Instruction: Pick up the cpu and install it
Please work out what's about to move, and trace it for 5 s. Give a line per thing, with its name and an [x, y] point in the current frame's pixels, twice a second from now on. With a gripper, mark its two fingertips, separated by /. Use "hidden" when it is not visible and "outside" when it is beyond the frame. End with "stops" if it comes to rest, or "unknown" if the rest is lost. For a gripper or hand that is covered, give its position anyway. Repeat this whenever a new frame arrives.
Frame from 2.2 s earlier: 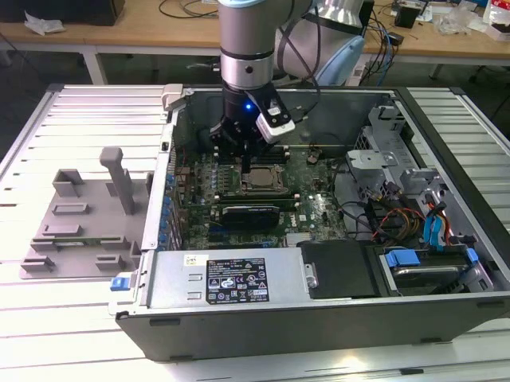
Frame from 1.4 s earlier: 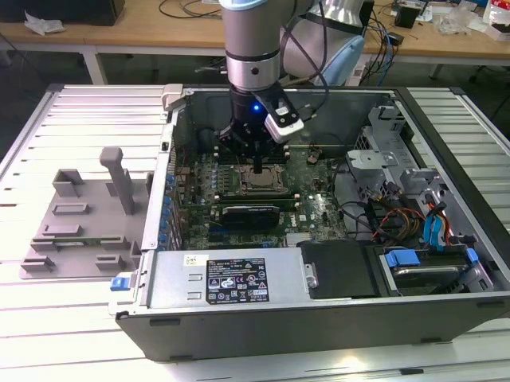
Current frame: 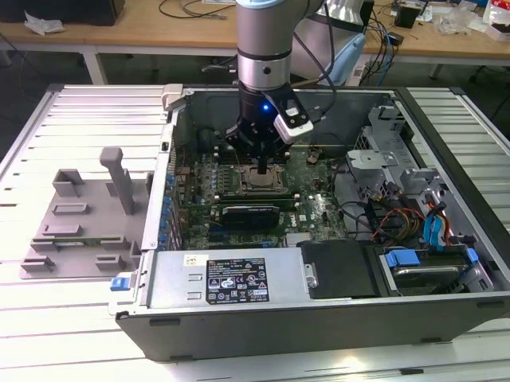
gripper: [263, 172]/[263, 172] [263, 172]/[263, 172] [263, 172]/[263, 172] [263, 172]/[263, 172] [263, 171]/[263, 171] [264, 164]/[264, 164] [265, 157]/[264, 157] [265, 157]/[264, 157] [261, 157]/[261, 157] [253, 157]/[252, 157] [232, 154]/[232, 154]

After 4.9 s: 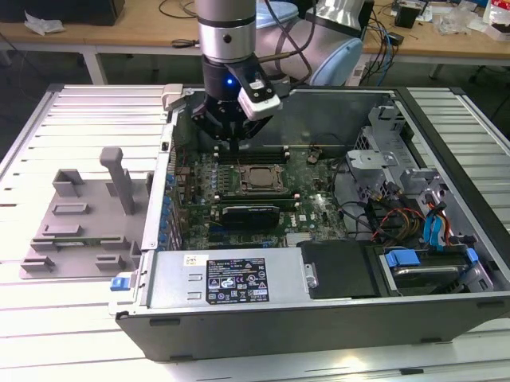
thin metal socket lever: [235, 153] [235, 153] [235, 153] [235, 153] [235, 153] [235, 153] [235, 153] [238, 152] [245, 153] [255, 157] [257, 158]
gripper: [237, 158]/[236, 158] [230, 150]/[230, 150] [228, 150]/[228, 150] [227, 150]/[227, 150] [227, 148]/[227, 148] [226, 146]/[226, 146] [226, 145]/[226, 145] [232, 145]/[232, 145] [244, 145]/[244, 145] [245, 145]/[245, 145] [247, 147]/[247, 148]

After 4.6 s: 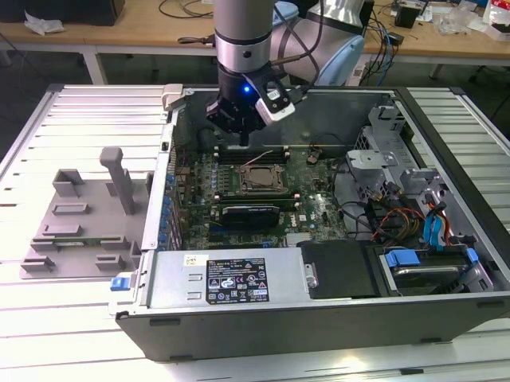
gripper: [246, 145]/[245, 145] [248, 148]/[247, 148] [249, 151]/[249, 151] [254, 152]/[253, 152] [254, 153]/[254, 153] [257, 155]/[256, 155] [258, 156]/[257, 156] [258, 156]/[257, 156] stops

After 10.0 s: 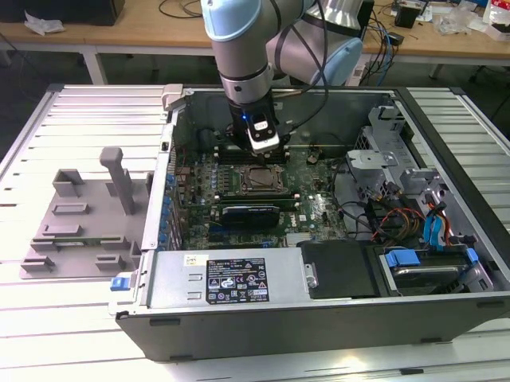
gripper: [265, 164]/[264, 164] [265, 164]/[265, 164] [265, 161]/[265, 161] [266, 157]/[265, 157] [266, 151]/[266, 151] [267, 155]/[266, 155] [267, 162]/[267, 162] [267, 168]/[267, 168] [261, 170]/[261, 170] stops

